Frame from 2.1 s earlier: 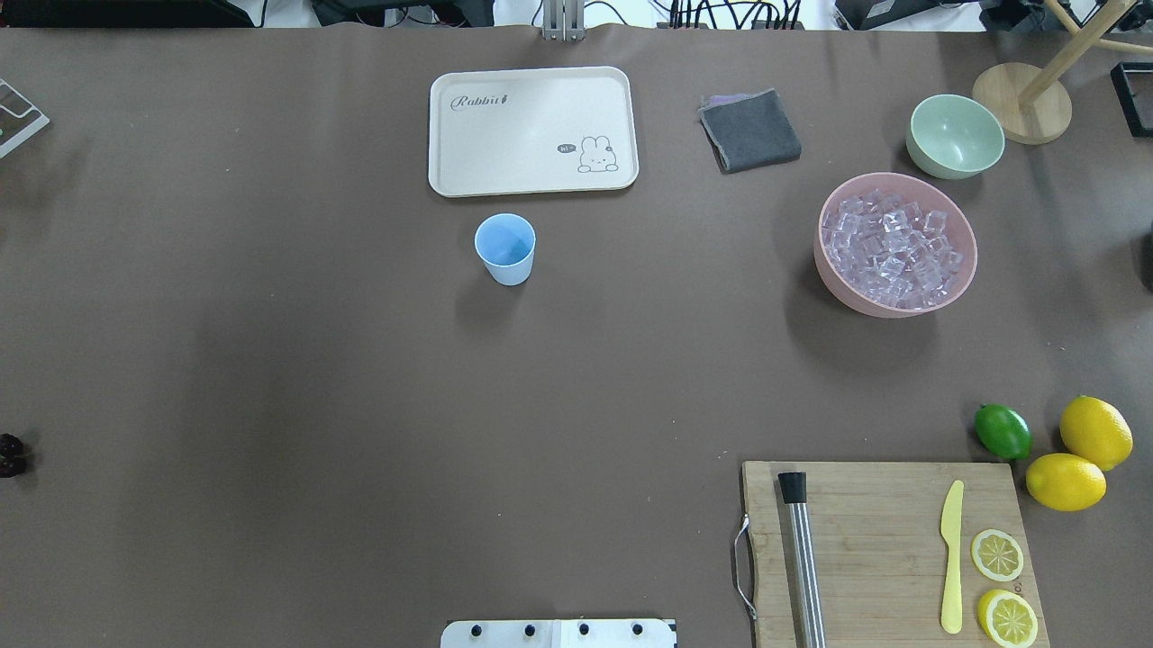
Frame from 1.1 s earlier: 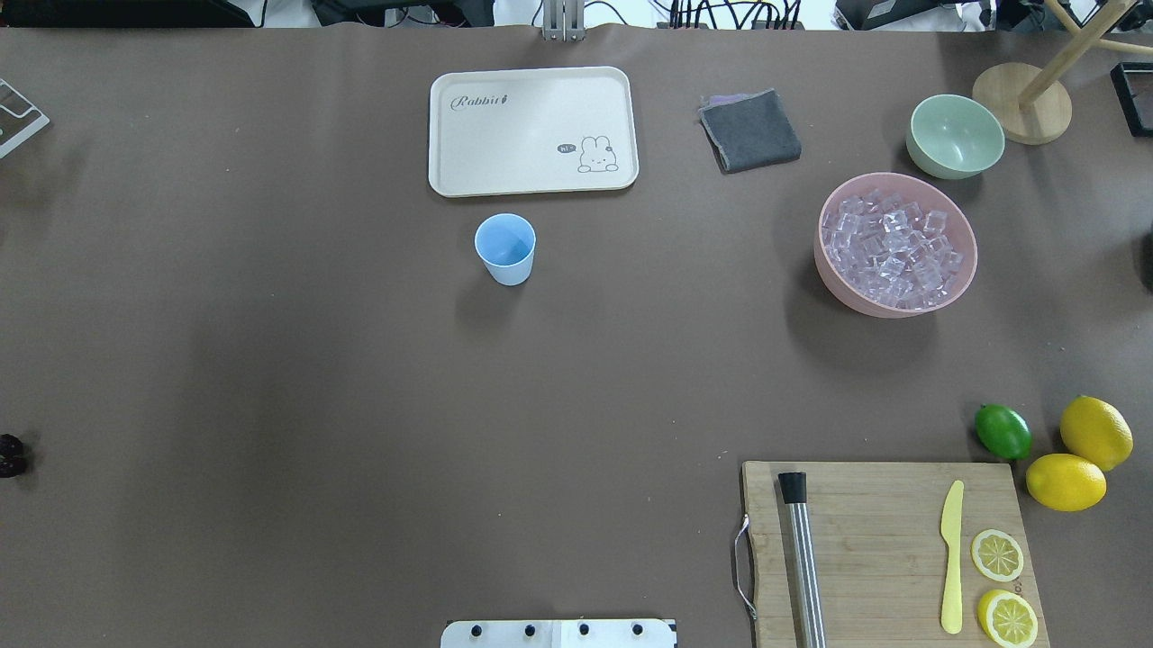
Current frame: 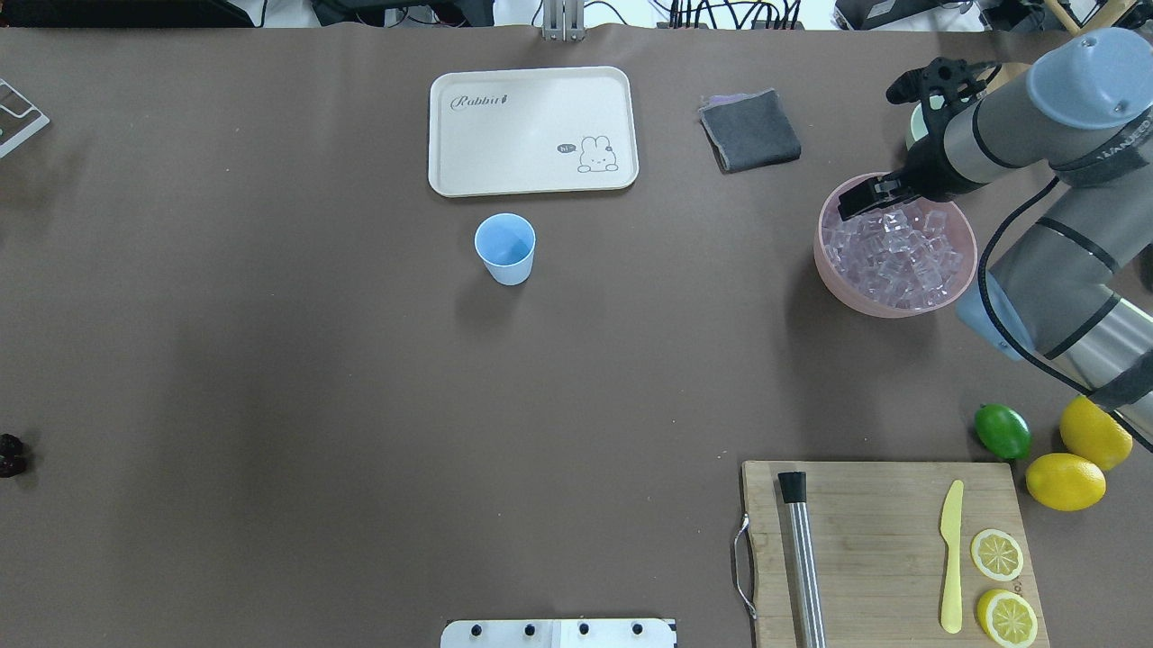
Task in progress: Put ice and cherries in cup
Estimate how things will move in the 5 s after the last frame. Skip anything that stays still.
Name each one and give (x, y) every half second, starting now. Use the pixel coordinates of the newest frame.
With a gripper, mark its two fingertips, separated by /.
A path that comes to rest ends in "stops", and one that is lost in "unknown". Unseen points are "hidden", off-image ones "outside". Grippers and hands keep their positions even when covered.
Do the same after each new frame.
clear ice cube: (874, 234) (874, 234) (874, 234) (874, 234) (876, 232) (889, 218) (853, 198) (773, 166) (621, 177) (544, 201) (503, 227)
robot's right gripper: (843, 213)/(901, 197) (843, 231)/(895, 209) (859, 234)/(908, 208) (865, 236)/(905, 214) (878, 229)/(893, 221) (894, 213)/(909, 205) (885, 199)/(900, 192) (783, 159)/(801, 154) (606, 177)/(626, 174) (502, 209)/(522, 206) (484, 220)/(504, 217)

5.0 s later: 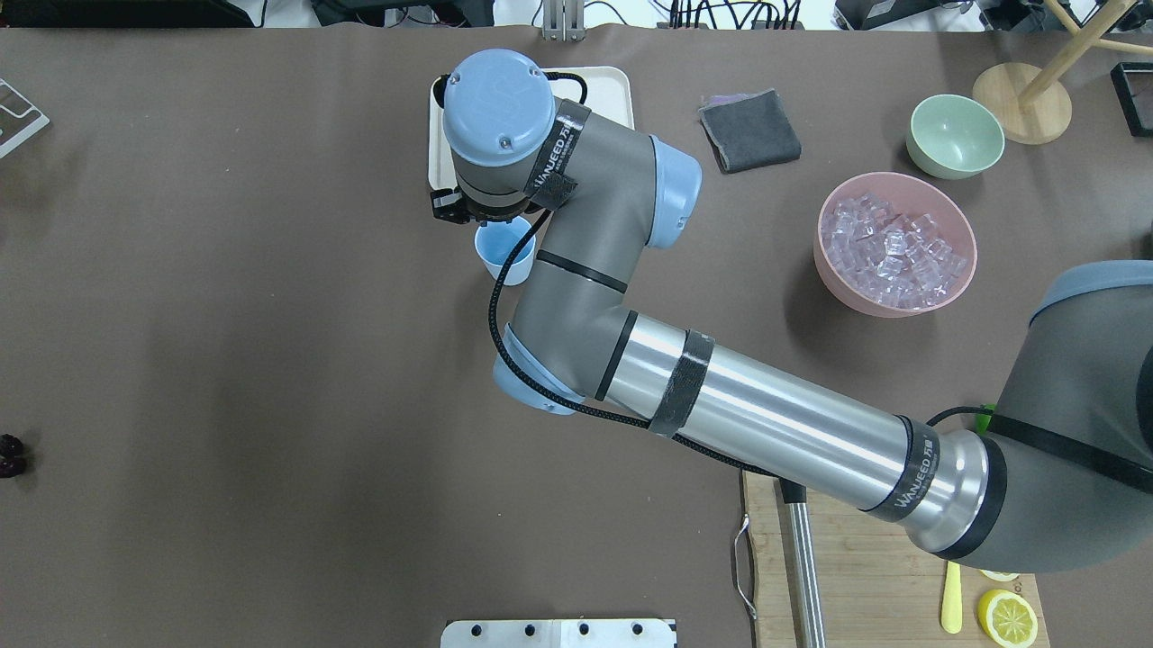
clear ice cube: (503, 225) (507, 250) stops
robot's right gripper: (484, 219)/(504, 216) (475, 227)/(519, 219) (524, 194)/(596, 183) (773, 206)/(842, 189) (860, 259)/(923, 234) (861, 272)/(919, 244) (866, 276)/(923, 248) (860, 288)/(915, 259) (866, 288)/(898, 270) (884, 279)/(885, 278) (882, 275)/(892, 269)

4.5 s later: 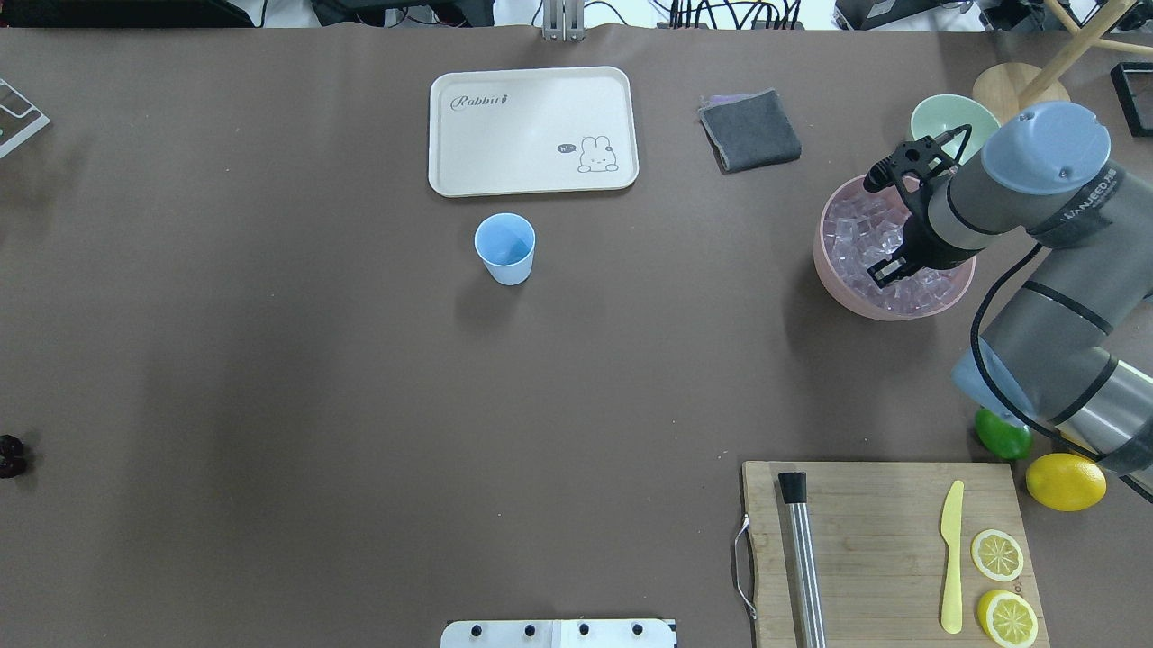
clear ice cube: (859, 252) (857, 252) (855, 252) (854, 252) (853, 252) (853, 251) (854, 250) (857, 249) (836, 236) (746, 220) (637, 209)
robot's right gripper: (884, 279)/(885, 278) (879, 275)/(894, 267) (859, 270)/(912, 241) (849, 257)/(904, 227) (850, 256)/(899, 229) (854, 254)/(894, 233) (859, 252)/(890, 235) (862, 251)/(889, 237) (868, 232)/(896, 218) (780, 202)/(814, 190) (611, 205)/(647, 197)

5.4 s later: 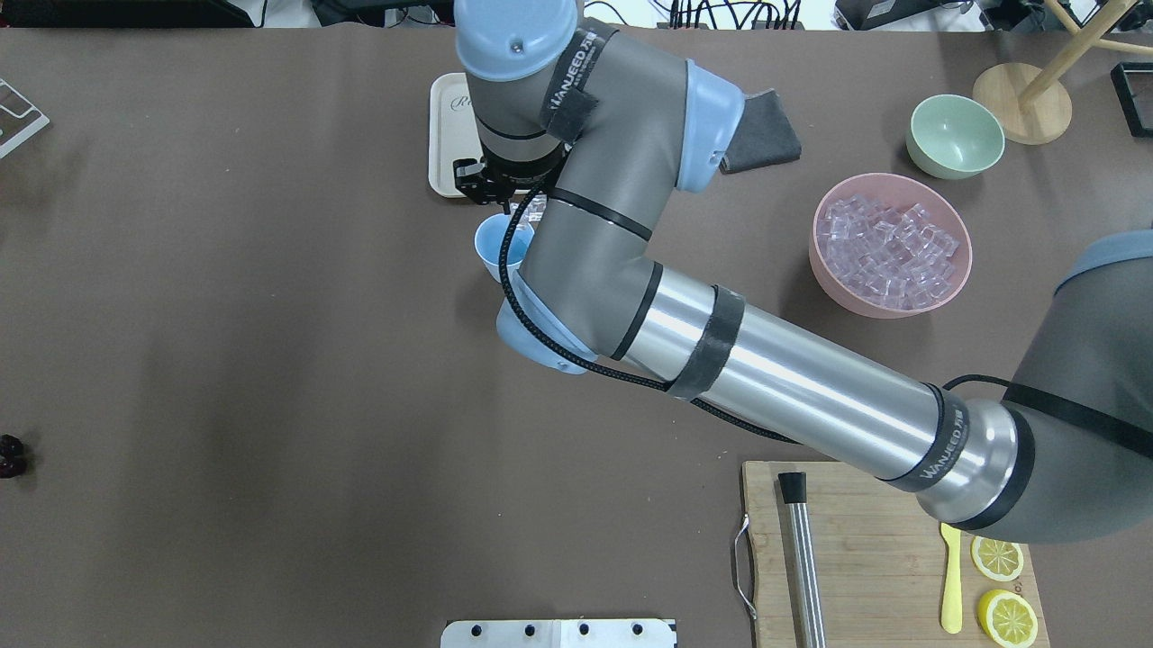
clear ice cube: (530, 211) (509, 215) (500, 225) (500, 236) (503, 248) stops
robot's left gripper: outside outside outside outside outside outside outside outside/(28, 443) (8, 440)/(57, 453) (13, 451)/(43, 458) (15, 450)/(29, 453)
robot's right gripper: (512, 205)/(548, 201) (492, 204)/(527, 202) (483, 217)/(517, 214) (485, 231)/(518, 228) (474, 234)/(529, 228) (534, 186)/(608, 178) (825, 137)/(900, 118) (1087, 140)/(1150, 108) (1126, 147)/outside (1125, 150)/outside (1122, 156)/outside

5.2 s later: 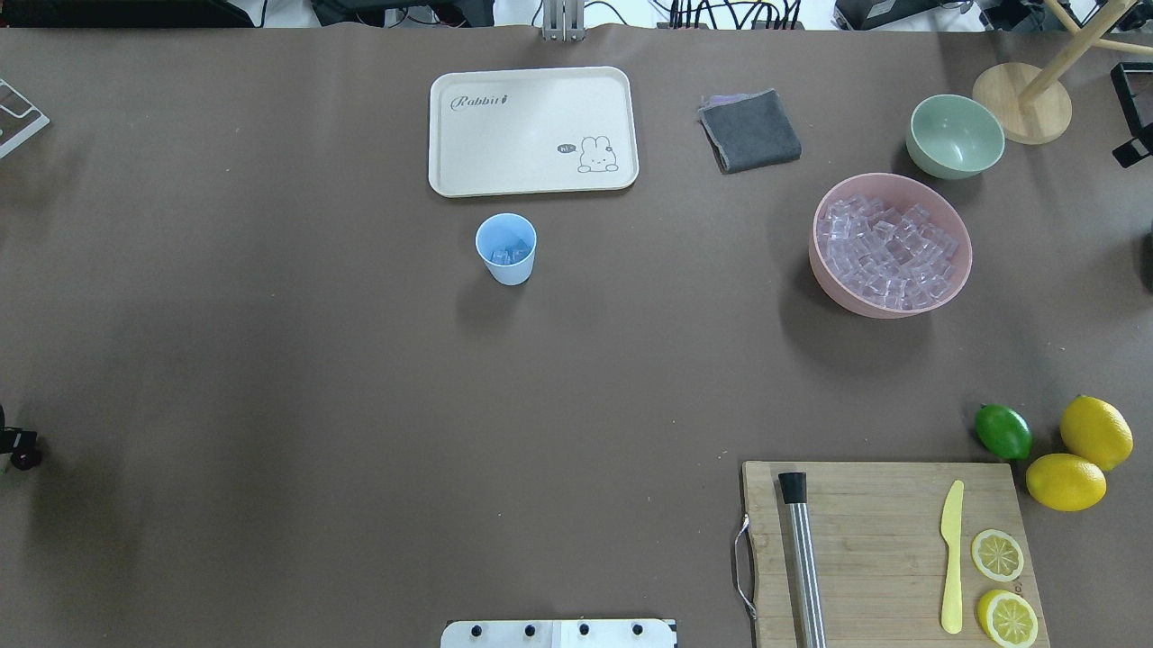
dark red cherries: (25, 452) (105, 390) (234, 304) (392, 203) (459, 202) (506, 212) (516, 232) (521, 241) stops
robot's left gripper: (22, 445)/(35, 448) (75, 410)/(87, 412) (250, 273)/(263, 273) (393, 202)/(408, 200) (478, 196)/(492, 194) (497, 214)/(511, 213) (500, 235)/(524, 232) (435, 196)/(498, 185) (185, 144)/(248, 133) outside outside
robot's right gripper: (1119, 160)/outside (1118, 166)/outside (1124, 177)/outside (1125, 179)/outside (1126, 181)/outside (1125, 180)/outside (1126, 180)/outside (1125, 178)/outside (1125, 183)/outside (1116, 180)/outside outside

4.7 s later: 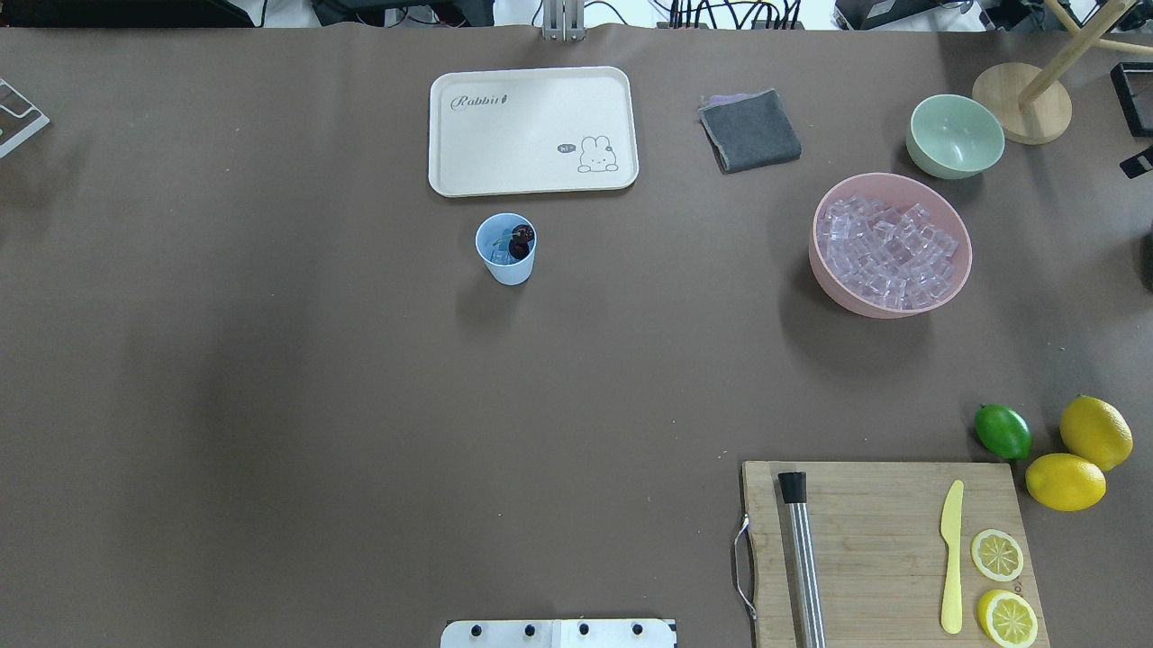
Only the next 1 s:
robot's right gripper: (1126, 171)/outside outside outside

